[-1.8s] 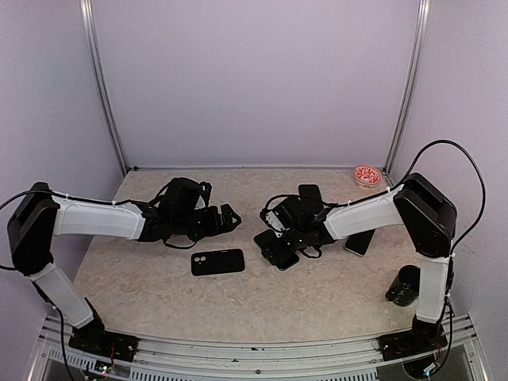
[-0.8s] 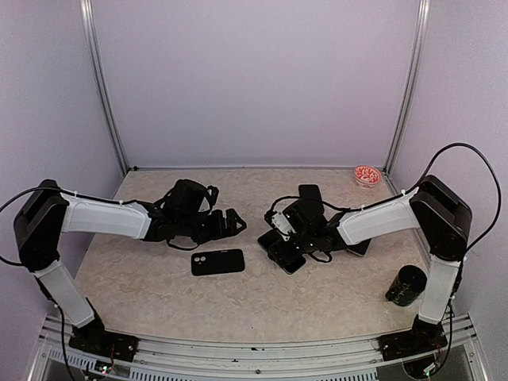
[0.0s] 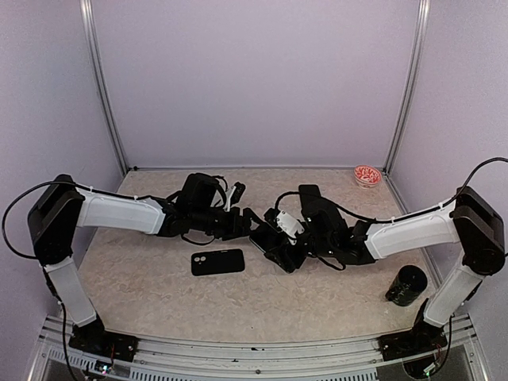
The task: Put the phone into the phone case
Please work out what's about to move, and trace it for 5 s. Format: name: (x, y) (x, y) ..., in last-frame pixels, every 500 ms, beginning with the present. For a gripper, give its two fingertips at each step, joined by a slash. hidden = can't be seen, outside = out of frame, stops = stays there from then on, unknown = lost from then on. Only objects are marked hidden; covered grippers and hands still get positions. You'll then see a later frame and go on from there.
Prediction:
black smartphone: (275, 245) (275, 245) (275, 245) (265, 239) (258, 228) (254, 215) (249, 202) (251, 205) (254, 207) (254, 211) (254, 217)
robot's left gripper: (250, 232)/(266, 228) (260, 236)/(268, 233) (266, 236)/(268, 235) (255, 237)/(256, 237) (239, 215)/(240, 215) (229, 203)/(229, 203) (230, 198)/(231, 198) (234, 201)/(235, 201) (236, 204)/(237, 204) (234, 205)/(236, 203) (204, 213)/(218, 202)
robot's right gripper: (265, 255)/(280, 236) (265, 253)/(280, 233) (265, 254)/(281, 232) (272, 231)/(297, 205) (284, 207)/(305, 190) (276, 217)/(283, 211) (268, 217)/(267, 221) (265, 210)/(261, 216) (261, 217)/(260, 220) (260, 223)/(260, 223) (262, 227)/(262, 227)

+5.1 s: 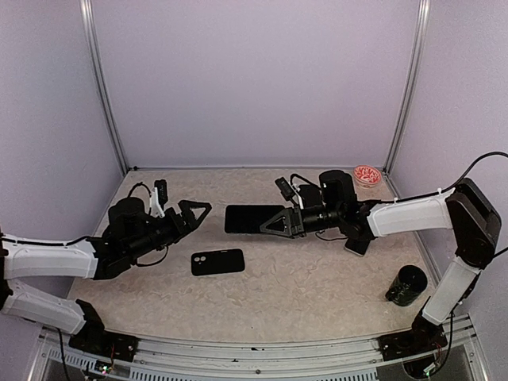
black smartphone: (255, 219) (258, 229) (266, 234) (275, 238) (284, 242) (279, 242) (273, 245) (265, 250) (261, 253) (256, 255) (254, 255)
black phone case with camera cutout: (217, 262) (217, 262) (225, 261) (237, 260) (247, 260) stops
robot's left gripper: (193, 219)/(209, 206) (180, 243)/(201, 229) (185, 258)/(207, 243) (203, 255)/(226, 240) (222, 251)/(244, 237) (220, 250)/(241, 236) (219, 253)/(239, 238) (219, 254)/(239, 239) (222, 254)/(241, 239) stops
robot's right gripper: (262, 229)/(262, 229) (261, 239)/(262, 240) (267, 242)/(268, 243) (278, 238)/(279, 239) (284, 250)/(285, 250) (280, 250)/(281, 250) (272, 251)/(272, 252) (265, 257)/(266, 258) (263, 259)/(264, 260) (261, 260)/(262, 262) (258, 261)/(258, 262)

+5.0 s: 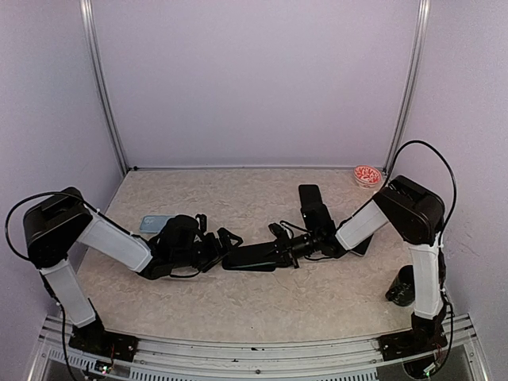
black smartphone: (254, 255) (251, 256) (249, 256) (246, 256) (244, 256) (244, 255) (244, 254) (246, 253) (247, 250) (246, 246) (246, 244)
black phone case with camera cutout: (249, 259) (248, 259) (246, 259) (244, 260) (241, 260) (242, 261) (244, 260) (246, 257) (247, 252) (246, 247) (246, 244)
robot's left gripper: (223, 256)/(241, 241) (222, 256)/(241, 241) (222, 257)/(241, 241) (220, 258)/(239, 242) (223, 260)/(239, 246) (232, 256)/(240, 247) (236, 255)/(240, 250) (240, 252)/(241, 250) (241, 247)/(242, 246) (239, 243)/(240, 242) (237, 238)/(238, 237)
robot's right gripper: (258, 261)/(259, 262) (253, 261)/(254, 262) (252, 261)/(252, 263) (249, 262)/(249, 264) (248, 261)/(248, 262) (250, 262)/(250, 263) (253, 262)/(253, 263) (255, 260)/(255, 265) (263, 251)/(264, 257) (275, 246)/(278, 250) (288, 242)/(289, 246)

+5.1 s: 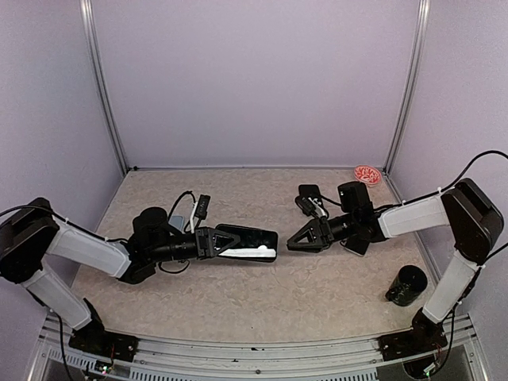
robot's left gripper: (238, 239)/(239, 239) (245, 240)/(245, 240) (247, 241)/(247, 241) (247, 240)/(248, 239) (249, 240)/(249, 240) (240, 236)/(241, 236) (236, 237)/(237, 237) (235, 238)/(236, 238) (235, 237)/(235, 237) (238, 239)/(239, 239) (246, 245)/(247, 245)
robot's right gripper: (289, 243)/(289, 247) (285, 247)/(281, 249) (284, 251)/(282, 251) (282, 250)/(281, 250) (281, 248)/(280, 249) (281, 246)/(279, 247) (274, 253)/(272, 254) (269, 259)/(269, 259) stops

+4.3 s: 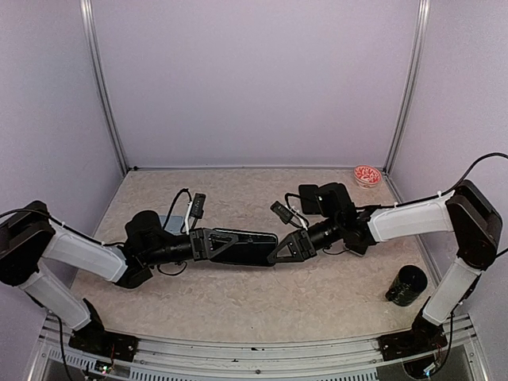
black smartphone: (244, 247) (247, 251) (251, 256) (254, 259) (256, 258) (258, 257) (261, 256) (264, 256) (266, 258) stops
black phone case with camera cutout: (244, 248) (247, 252) (251, 257) (254, 259) (256, 259) (258, 258) (261, 256) (264, 257) (266, 259) stops
robot's left gripper: (237, 238)/(237, 238) (244, 244)/(245, 244) (248, 249)/(249, 249) (249, 249)/(250, 250) (249, 250)/(250, 250) (253, 250)/(254, 250) (261, 246)/(262, 245) (264, 247)/(265, 247) stops
robot's right gripper: (268, 260)/(268, 259) (269, 259)/(271, 257) (271, 262)/(271, 260) (271, 263)/(273, 259) (270, 252)/(280, 239) (275, 245)/(288, 223) (270, 257)/(282, 231) (265, 267)/(279, 237) (266, 270)/(280, 241) (264, 276)/(278, 245) (261, 278)/(276, 246)

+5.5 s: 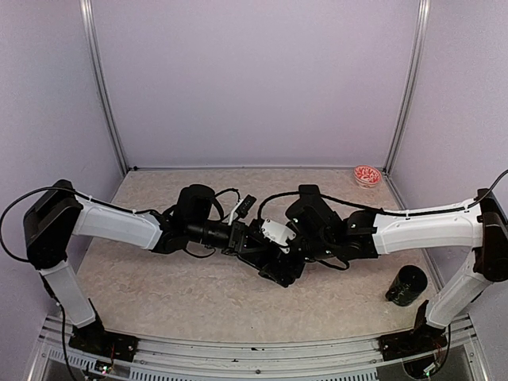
black smartphone: (269, 259) (270, 260) (271, 260) (271, 261) (272, 262) (275, 261) (275, 253) (269, 232) (271, 209) (270, 202) (273, 199)
black phone case with camera cutout: (269, 260) (270, 260) (271, 261) (271, 262) (272, 263) (275, 262) (275, 254) (269, 233) (271, 210) (270, 203) (273, 200)
robot's left gripper: (268, 248)/(269, 248) (269, 250)/(270, 250) (269, 251)/(270, 250) (270, 251)/(271, 250) (270, 251)/(271, 251) (262, 250)/(269, 246) (229, 237)/(241, 228) (209, 227)/(221, 217) (206, 231)/(219, 220) (205, 233)/(218, 223) (204, 234)/(216, 224)
robot's right gripper: (260, 274)/(276, 243) (259, 275)/(273, 247) (259, 275)/(273, 248) (259, 274)/(275, 246) (261, 273)/(272, 251) (264, 272)/(276, 249) (266, 267)/(279, 246) (256, 238)/(275, 225) (256, 210)/(278, 205) (258, 200)/(279, 201) (263, 196)/(283, 199)

